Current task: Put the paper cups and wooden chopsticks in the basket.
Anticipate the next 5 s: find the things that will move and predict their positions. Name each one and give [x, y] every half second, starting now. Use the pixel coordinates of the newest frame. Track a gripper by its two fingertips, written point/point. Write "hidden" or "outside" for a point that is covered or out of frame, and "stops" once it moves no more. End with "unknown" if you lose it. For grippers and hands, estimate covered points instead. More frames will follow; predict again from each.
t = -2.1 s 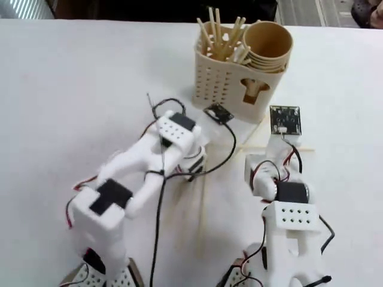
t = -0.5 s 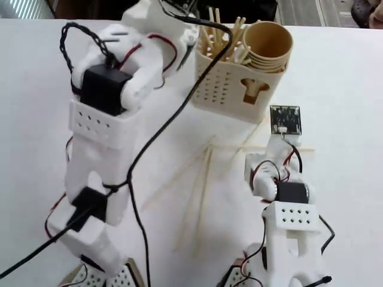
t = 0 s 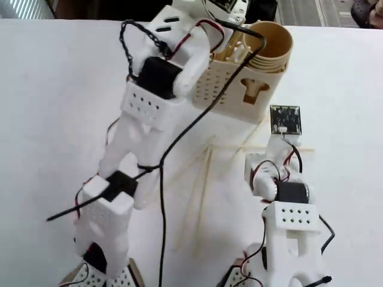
wooden chopstick: [192, 200] [192, 200] [192, 200] [192, 200] [193, 200] [196, 200] [199, 201] [202, 203] [202, 203] [204, 202] [211, 202]
wooden chopstick: [203, 203] [203, 203] [203, 203] [202, 203] [201, 203] [201, 203] [202, 204] [205, 204] [205, 204] [207, 204] [212, 203]
left gripper: [217, 32]/[222, 35] [214, 37]/[233, 45] [150, 47]/[171, 54] [108, 89]/[131, 94] [100, 126]/[121, 131] [99, 152]/[117, 156] [99, 173]/[115, 177] [100, 176]/[116, 181] stops
right gripper: [261, 166]/[275, 166] [261, 166]/[275, 166] [253, 166]/[268, 164] [223, 163]/[238, 160] [204, 163]/[218, 160] [201, 166]/[214, 163] [199, 167]/[209, 166] [199, 164]/[207, 163] [197, 165]/[209, 163] [191, 173]/[206, 170] [200, 170]/[207, 167]

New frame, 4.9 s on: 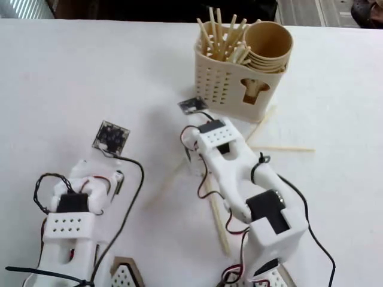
wooden chopstick: [212, 202] [206, 202] [205, 202] [205, 203] [205, 202] [207, 186] [209, 143] hidden hidden hidden [227, 56]
wooden chopstick: [212, 203] [210, 203] [210, 203] [209, 203] [207, 203] [204, 192] [204, 151] hidden hidden hidden [276, 178]
right gripper: [200, 173]/[206, 171] [196, 156]/[209, 152] [188, 169]/[201, 163] [182, 179]/[194, 173] [181, 185]/[191, 179] [193, 171]/[199, 168] [207, 123]/[212, 122] [217, 47]/[223, 46] [225, 29]/[234, 29] [233, 51]/[247, 50] [252, 91]/[269, 90]

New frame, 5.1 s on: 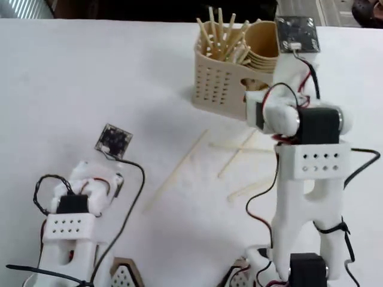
wooden chopstick: [276, 178] [276, 178] [276, 178] [276, 177] [277, 176] [276, 176] [275, 177] [274, 178] [272, 177] stops
wooden chopstick: [262, 150] [262, 150] [262, 150] [264, 153] [266, 160] [269, 172] [271, 174] [271, 176] [269, 175] stops
right gripper: [259, 105]/[277, 105] [283, 139]/[298, 144] [290, 149]/[303, 159] [292, 149]/[304, 162] [297, 156]/[305, 167] [297, 156]/[306, 166] [293, 152]/[305, 164] [290, 155]/[302, 167] [289, 160]/[297, 168] [288, 160]/[293, 165] [283, 162]/[290, 168]

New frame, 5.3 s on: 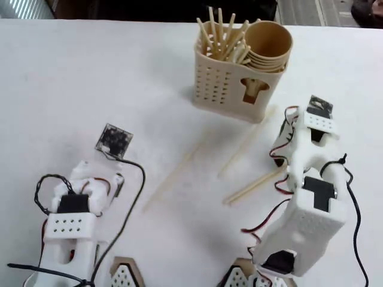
wooden chopstick: [175, 171] [175, 171] [175, 171] [175, 171] [175, 171] [174, 169] [157, 156] hidden hidden [227, 59] hidden
wooden chopstick: [267, 176] [259, 178] stops
left gripper: [102, 180]/[117, 185] [102, 180]/[117, 185] [109, 179]/[125, 187] [141, 172]/[157, 184] [166, 168]/[178, 177] [169, 168]/[174, 172] [164, 144]/[168, 147] [168, 65]/[173, 69] [210, 34]/[214, 36] [213, 40]/[229, 46] [216, 75]/[234, 87]
right gripper: [279, 164]/[288, 171] [289, 157]/[296, 162] [300, 147]/[311, 153] [301, 156]/[313, 162] [296, 163]/[308, 170] [300, 164]/[312, 171] [301, 164]/[313, 171] [301, 164]/[313, 171] [299, 167]/[311, 174] [299, 167]/[311, 175] [313, 171]/[324, 179]

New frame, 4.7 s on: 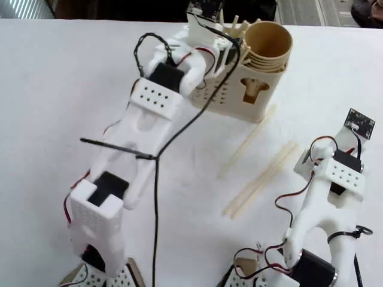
wooden chopstick: [264, 181] [264, 181] [264, 181] [264, 181] [264, 179] [265, 175] [264, 174] stops
wooden chopstick: [257, 178] [257, 178] [257, 178] [257, 178] [260, 176] [265, 173] [278, 136] [293, 91] [271, 79] [249, 67] [226, 55]
left gripper: [212, 43]/[233, 51] [217, 91]/[235, 105] [189, 117]/[209, 132] [137, 142]/[160, 154] [111, 163]/[132, 171] [100, 178]/[119, 183] [98, 184]/[116, 188] [99, 188]/[116, 192] stops
right gripper: [299, 167]/[311, 175] [320, 172]/[330, 182] [283, 168]/[295, 176] [255, 171]/[267, 177] [257, 172]/[267, 177] [265, 168]/[271, 171] [277, 133]/[282, 136] [290, 91]/[295, 93] [273, 79]/[282, 81] [257, 67]/[270, 68] [241, 56]/[257, 55]

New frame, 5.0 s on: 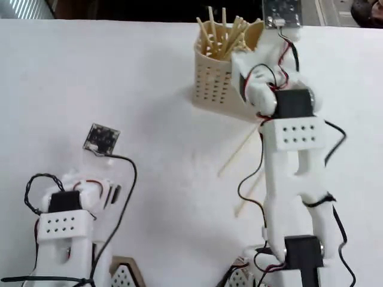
wooden chopstick: [263, 173] [263, 173] [263, 173] [263, 173] [263, 173] [278, 160] [278, 135] [254, 91] [230, 48] [223, 41] [223, 49]
right gripper: [241, 56]/[257, 55] [262, 135]/[279, 136] [252, 167]/[268, 171] [256, 167]/[270, 173] [260, 172]/[267, 176] [276, 158]/[282, 161] [275, 130]/[282, 132] [250, 81]/[260, 83] [224, 32]/[238, 33] [232, 38]/[252, 37] [257, 74]/[277, 72]

